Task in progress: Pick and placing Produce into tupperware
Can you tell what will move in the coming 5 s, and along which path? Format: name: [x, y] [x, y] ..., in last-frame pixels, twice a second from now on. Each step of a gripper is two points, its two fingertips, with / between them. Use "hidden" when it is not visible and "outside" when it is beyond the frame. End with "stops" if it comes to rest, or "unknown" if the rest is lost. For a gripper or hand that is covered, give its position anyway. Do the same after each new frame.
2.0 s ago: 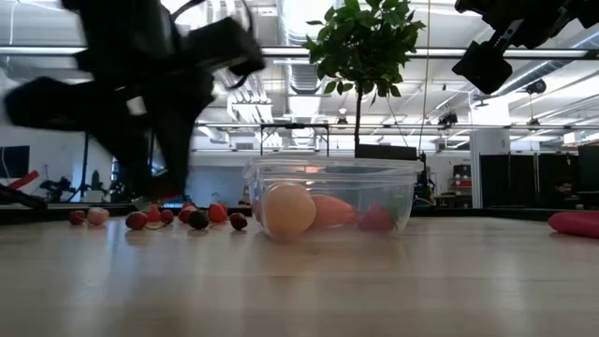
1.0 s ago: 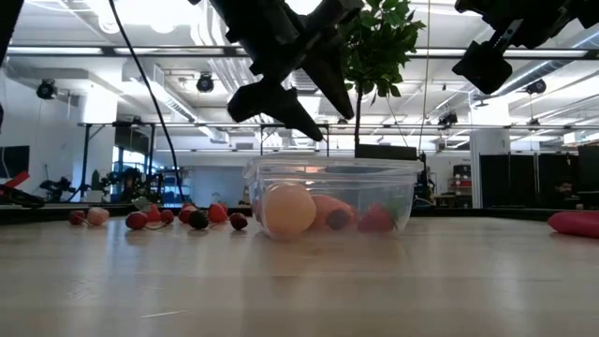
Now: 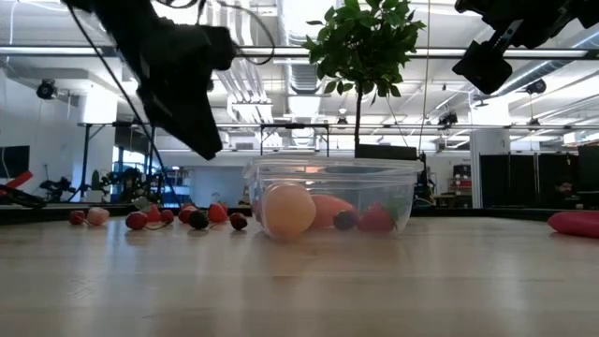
dark red raspberry: [239, 221] [239, 221] [239, 221] [239, 221] [239, 221] [239, 221] [241, 221] [238, 221] [236, 157] [270, 182] [304, 207]
robot's left gripper: [214, 154]/[220, 147] [200, 191]/[200, 193] [217, 194]/[211, 197] [236, 214]/[231, 217] [245, 212]/[243, 215] [243, 216]/[242, 219] [246, 223]/[245, 227] [241, 224]/[240, 225] [242, 158]/[242, 157] [294, 107]/[295, 102] [314, 158]/[320, 151]

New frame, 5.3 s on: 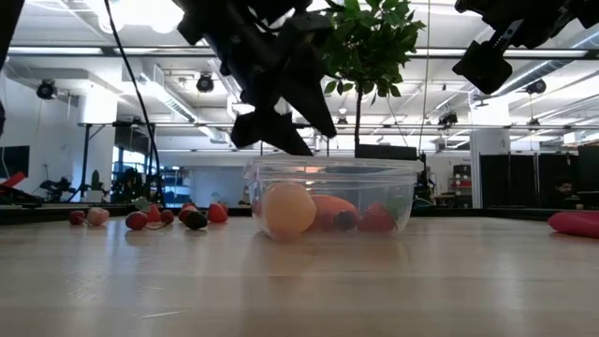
blackberry: [196, 220] [196, 220] [196, 220] [196, 220] [196, 220] [197, 220] [199, 220] [208, 220] [210, 220] [215, 220] [221, 221]
robot's left gripper: [312, 155]/[331, 134] [215, 133]/[222, 123] [203, 181]/[201, 178] [191, 191]/[185, 192] [194, 211]/[187, 214] [200, 213]/[196, 216] [201, 216]/[196, 219] [211, 212]/[209, 213] [210, 213]/[207, 215] [218, 219]/[214, 223] [228, 214]/[226, 213]

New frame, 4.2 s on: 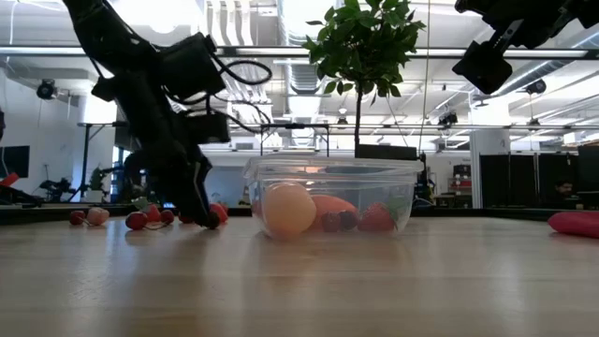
blackberry: [211, 220] [217, 220] [224, 221] [224, 221] [226, 221] [226, 221] [232, 215] [260, 145] hidden hidden [315, 212]
robot's left gripper: [208, 222]/[205, 224] [223, 216]/[219, 219] [229, 213]/[228, 213] [226, 216]/[226, 217] [225, 218]/[224, 218] [226, 217]/[225, 218] [231, 212]/[231, 212] [245, 151]/[247, 150] [274, 135]/[273, 126] [229, 154]/[225, 137] [156, 174]/[147, 168]

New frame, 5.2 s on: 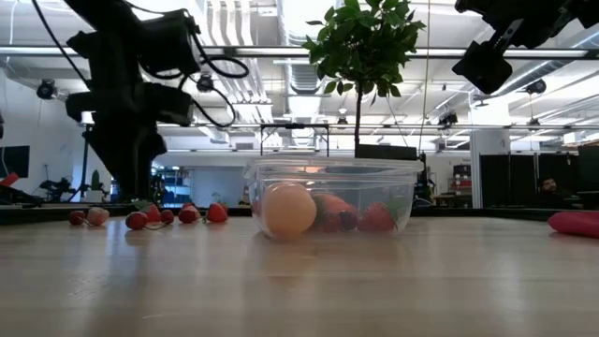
red cherry with stem: [137, 221] [137, 221] [137, 221] [137, 221] [137, 221] [142, 221] [174, 195] [244, 133] hidden hidden hidden
robot's left gripper: [145, 195]/[135, 192] [170, 197]/[162, 196] [182, 188]/[176, 185] [160, 198]/[144, 198] [149, 214]/[132, 216] [150, 221]/[138, 225] [157, 219]/[153, 221] [237, 135]/[236, 134] [284, 139]/[279, 132] [227, 161]/[224, 160] [216, 197]/[215, 196]

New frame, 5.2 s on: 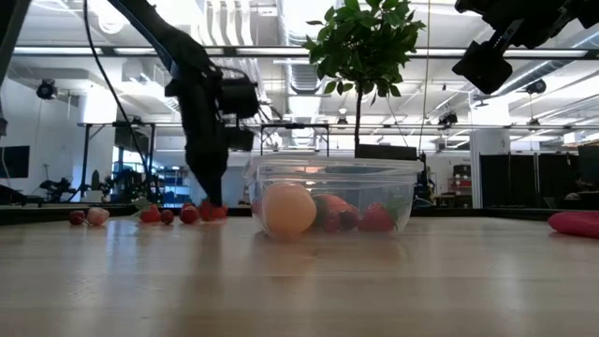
large red strawberry: [209, 211] [154, 213] [109, 214] stops
red strawberry: [220, 211] [220, 211] [220, 211] [220, 211] [220, 211] [220, 211] [234, 181] [270, 119] hidden hidden hidden
robot's left gripper: [217, 208]/[216, 208] [208, 201]/[207, 202] [203, 167]/[215, 168] [211, 196]/[225, 197] [213, 202]/[227, 205] [212, 208]/[222, 210] [222, 192]/[230, 192] [271, 92]/[268, 82] [300, 150]/[305, 141] [206, 135]/[228, 134] [190, 158]/[210, 159]
robot's right gripper: [485, 24]/[456, 70] [484, 25]/[456, 70] [484, 25]/[456, 70] [484, 25]/[456, 70] [484, 24]/[456, 70] [485, 24]/[456, 70] [485, 24]/[456, 70] [485, 24]/[456, 70] [484, 24]/[456, 70] [484, 24]/[456, 70] [448, 51]/[439, 84]

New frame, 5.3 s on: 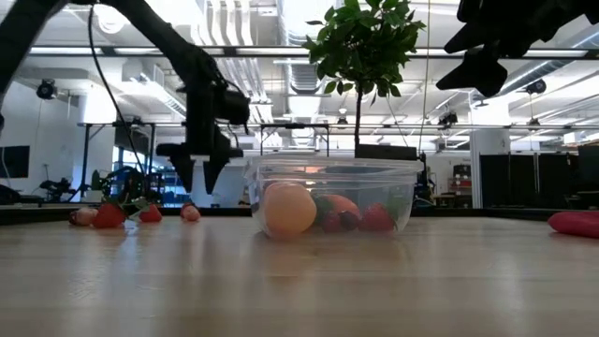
red strawberry: [188, 210] [222, 210] [234, 211] [241, 212] [241, 212] [241, 212] [247, 211] [255, 185] [280, 118] [314, 145] [333, 205]
robot's left gripper: [189, 189]/[206, 192] [178, 204]/[196, 208] [213, 199]/[230, 198] [234, 205]/[245, 205] [237, 206]/[248, 207] [237, 207]/[247, 208] [237, 215]/[243, 216] [243, 206]/[248, 206] [286, 87]/[286, 74] [282, 137]/[300, 117] [186, 158]/[207, 159]

